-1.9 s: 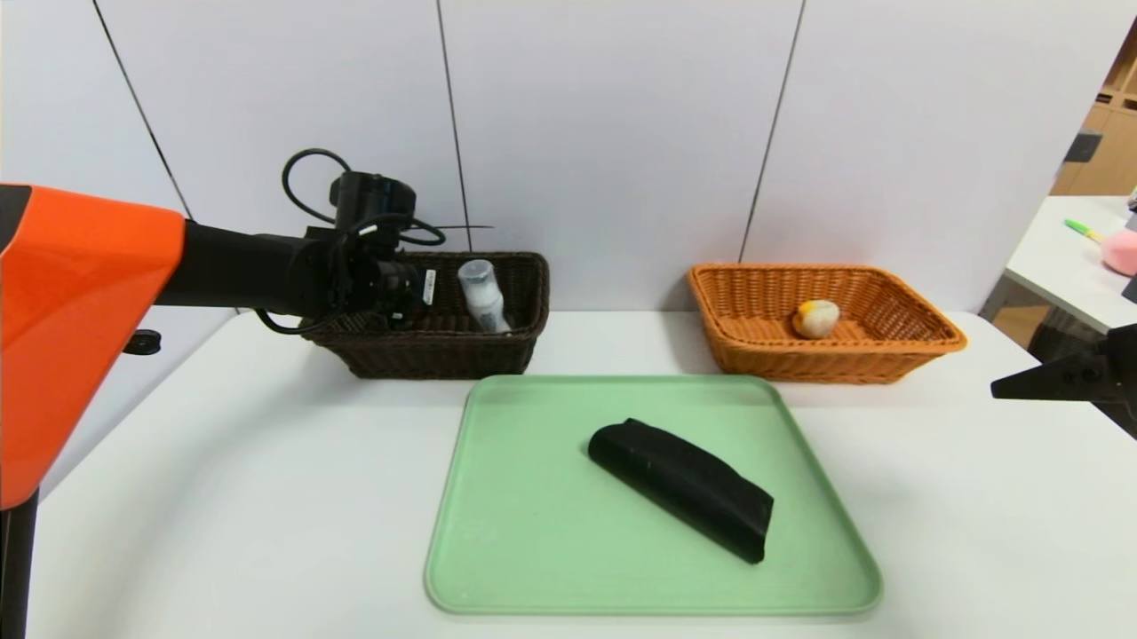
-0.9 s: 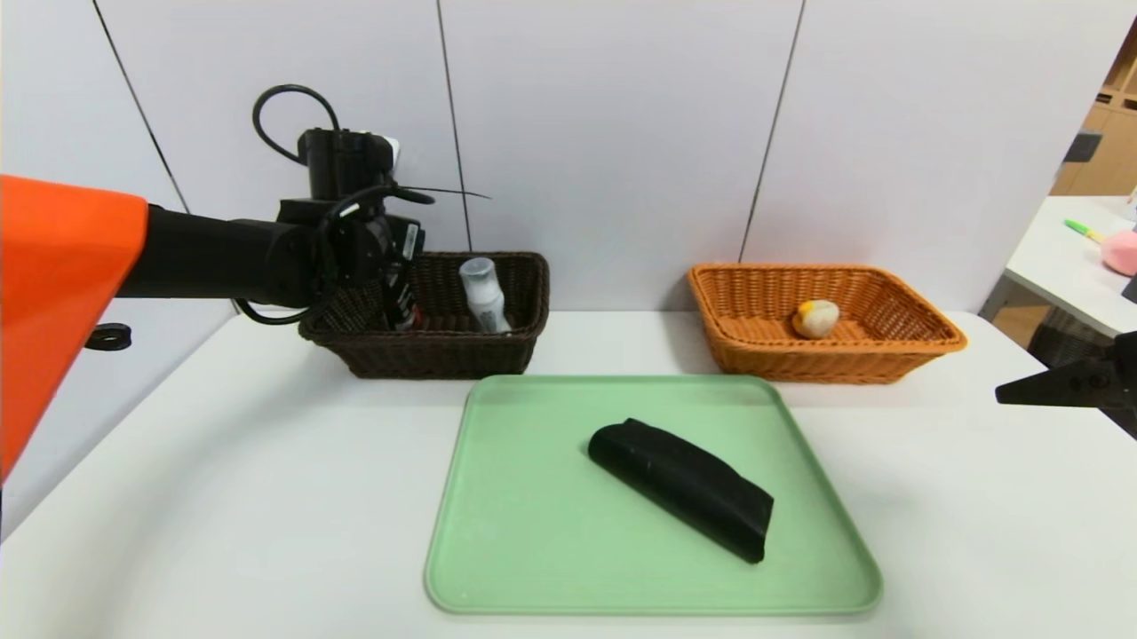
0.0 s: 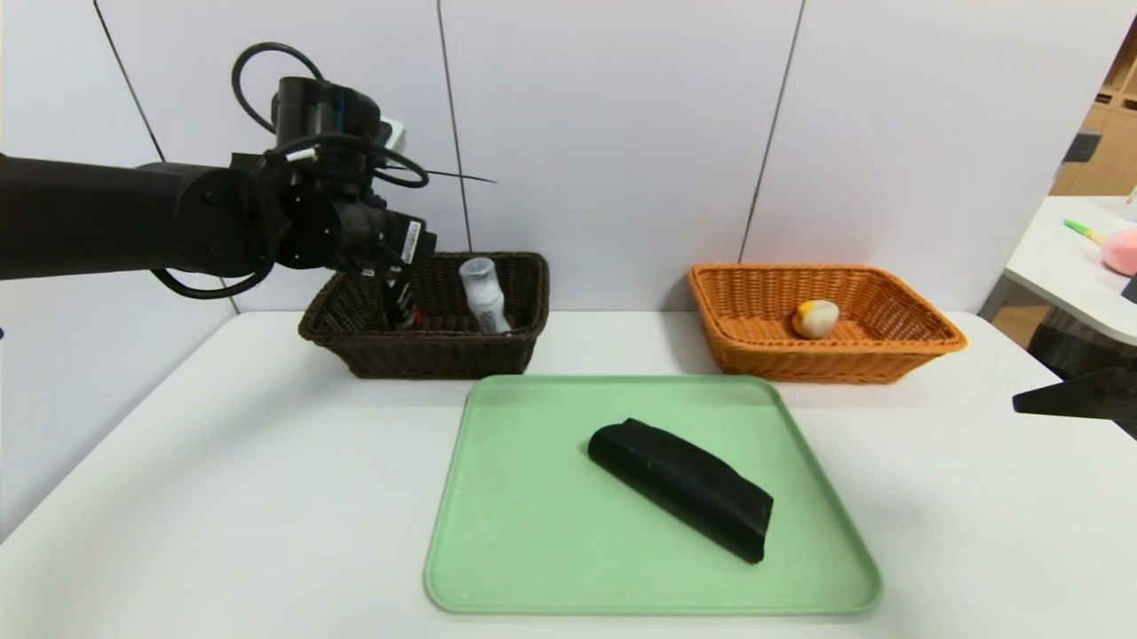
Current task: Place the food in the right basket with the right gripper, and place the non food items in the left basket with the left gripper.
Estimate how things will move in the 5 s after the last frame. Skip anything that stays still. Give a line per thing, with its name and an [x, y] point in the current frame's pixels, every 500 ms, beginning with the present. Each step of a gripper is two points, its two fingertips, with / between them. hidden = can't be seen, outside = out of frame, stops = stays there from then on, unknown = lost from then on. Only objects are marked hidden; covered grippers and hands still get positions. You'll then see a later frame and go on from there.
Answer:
robot's left gripper: [351, 222]/[430, 242] [393, 213]/[472, 238] [490, 266]/[555, 319] [551, 284]/[608, 352] [614, 315]/[662, 401] [658, 396]/[689, 498] [718, 424]/[750, 525] [725, 436]/[753, 534] [729, 430]/[754, 522] [712, 431]/[734, 519] [704, 440]/[724, 527]
robot's right gripper: [1023, 409]/[1128, 410] [1022, 416]/[1123, 419] [1026, 436]/[1126, 441] [1027, 401]/[1128, 405] [1037, 369]/outside [1045, 379]/outside [1050, 377]/outside [1051, 378]/outside [1062, 377]/outside [1061, 370]/outside [1060, 368]/outside

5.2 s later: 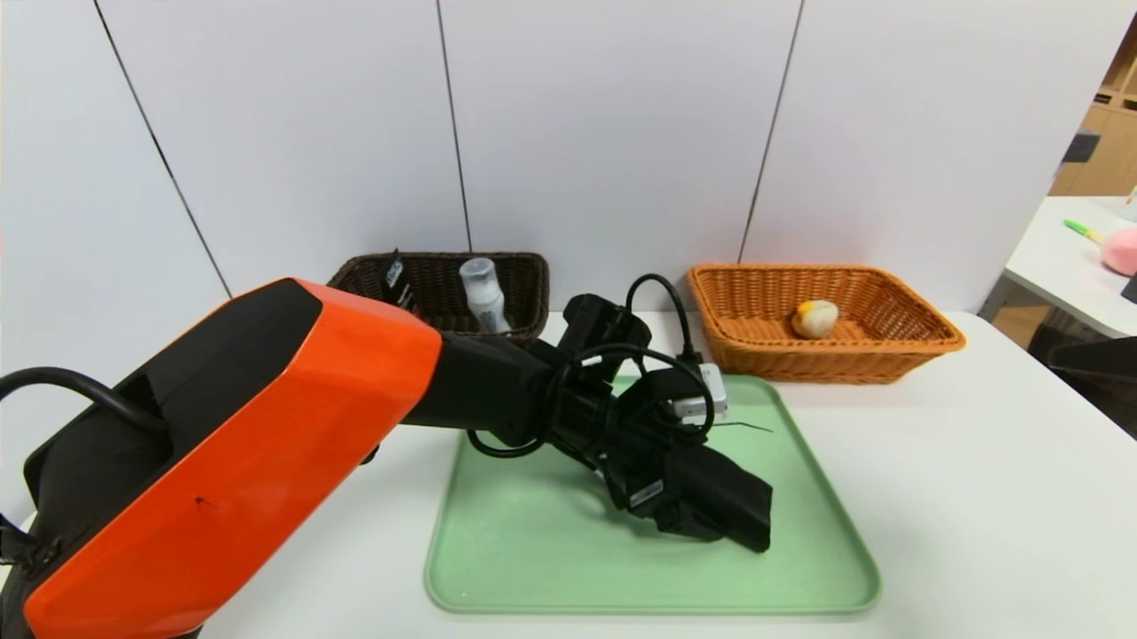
black leather case: [682, 483] [683, 485] [684, 487] [682, 488] [684, 479] [706, 451] [714, 408] [714, 370] [661, 272] [581, 158] [451, 94]
robot's left gripper: [703, 441]/[723, 527] [703, 456]/[716, 509] [701, 466]/[710, 503] [705, 464]/[711, 489] [702, 466]/[707, 487] [724, 421]/[731, 437] [729, 370]/[739, 384] [727, 330]/[739, 341] [663, 236]/[676, 243] [573, 129]/[587, 133] [437, 63]/[452, 65]
robot's right gripper: [1059, 365]/outside [1049, 362]/outside [1045, 359]/outside [1046, 360]/outside [1049, 356]/outside [1047, 362]/outside [1047, 361]/outside [1052, 363]/outside [1048, 363]/outside [1045, 380]/outside [1050, 388]/outside

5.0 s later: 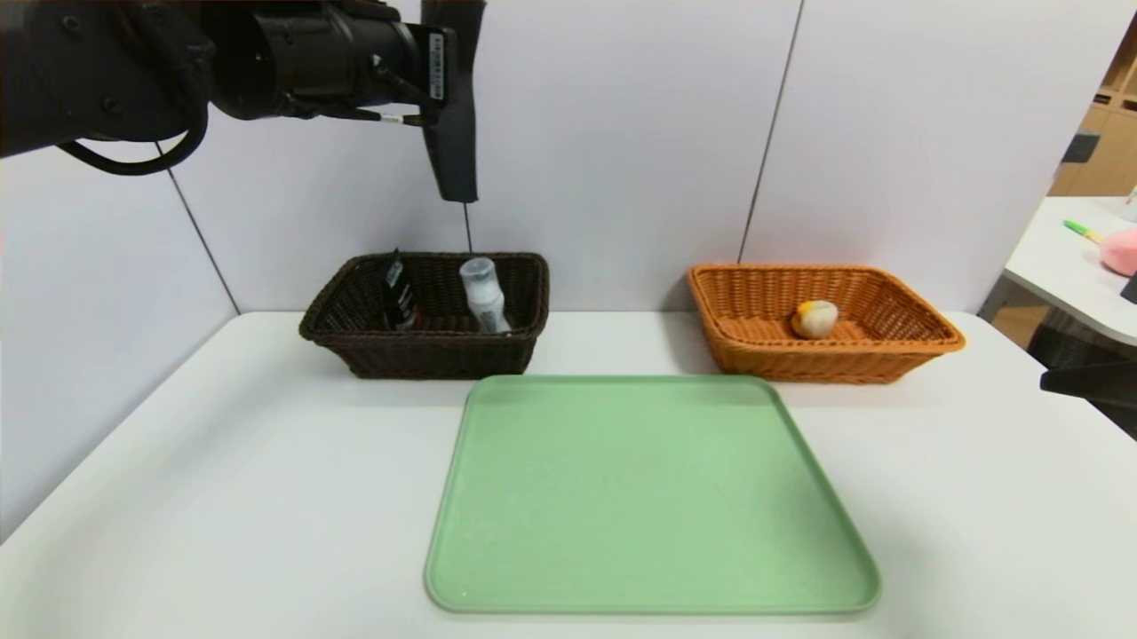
black leather case: [451, 94] [438, 137] [453, 174] [421, 167] [423, 203] [421, 231] [426, 243] [435, 265] [444, 280] stops
robot's left gripper: [437, 63]/[452, 65] [421, 110]/[434, 111] [433, 146]/[446, 147] [410, 140]/[423, 141] [411, 172]/[423, 173] [410, 200]/[422, 201] [412, 214]/[423, 215] [403, 222]/[439, 225] [388, 208]/[448, 214] [346, 184]/[425, 201] [191, 229]/[304, 250]
robot's right gripper: [1050, 388]/outside [1076, 393]/outside [1106, 392]/outside [1116, 411]/outside [1118, 403]/outside [1110, 399]/outside [1102, 399]/outside [1094, 400]/outside [1086, 398]/outside [1085, 437]/outside [1027, 447]/[1114, 430]

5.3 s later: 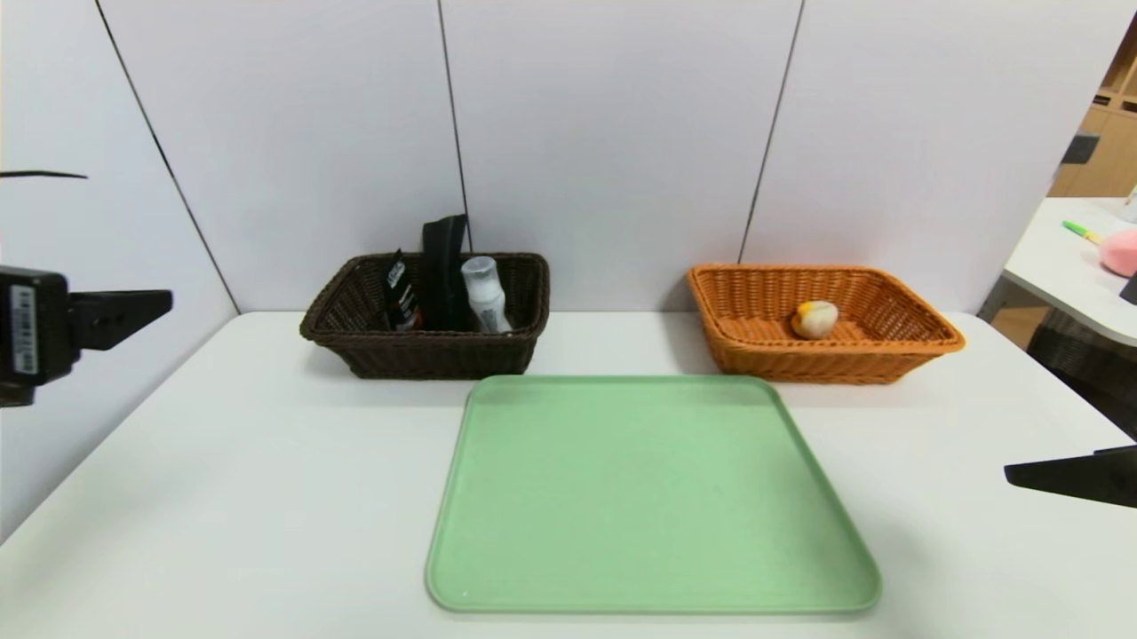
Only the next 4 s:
robot's left gripper: [29, 274]/[178, 291] outside outside outside outside outside outside outside outside
robot's right gripper: [1016, 477]/[1099, 459] [1066, 535]/outside outside outside outside outside/[1085, 470] outside outside outside

